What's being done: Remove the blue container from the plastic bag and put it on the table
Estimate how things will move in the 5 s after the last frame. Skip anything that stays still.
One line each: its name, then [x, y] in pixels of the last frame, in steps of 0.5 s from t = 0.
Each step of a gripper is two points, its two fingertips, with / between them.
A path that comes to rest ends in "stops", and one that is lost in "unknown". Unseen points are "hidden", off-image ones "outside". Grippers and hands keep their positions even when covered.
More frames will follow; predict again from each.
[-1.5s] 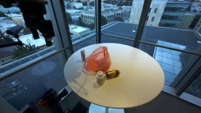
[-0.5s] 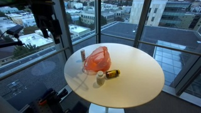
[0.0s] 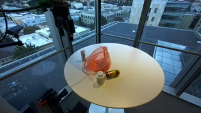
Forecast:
gripper: [71, 41]/[63, 37] [87, 48]/[80, 44] [93, 54]/[85, 50] [93, 54]/[86, 50] [95, 58]/[88, 54] [98, 60]/[92, 55] [101, 61]/[95, 57] [101, 63]/[95, 59] [102, 64]/[96, 60] [102, 67]/[96, 62] [103, 68]/[98, 63]

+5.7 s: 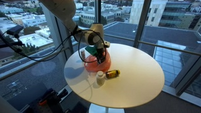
blue container: [100, 61] [98, 58] [94, 56] [89, 55] [85, 55] [81, 56] [79, 56] [78, 58] [78, 61] [80, 64] [81, 65]
gripper: [102, 65]/[99, 62] [100, 61]/[97, 58] [95, 57]/[92, 54] [91, 57]/[87, 54] [86, 57]/[82, 54] [82, 57]/[77, 55] [82, 57]/[77, 55] [81, 59]/[76, 57] [80, 63]/[75, 61] [82, 65]/[77, 63] [83, 66]/[79, 64]

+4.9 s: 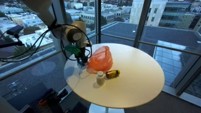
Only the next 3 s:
gripper: [83, 66]/[79, 63] [83, 67]/[78, 64] [86, 64]/[79, 60] [91, 61]/[84, 57] [91, 56]/[84, 51] [92, 46]/[85, 41] [94, 35]/[87, 31]

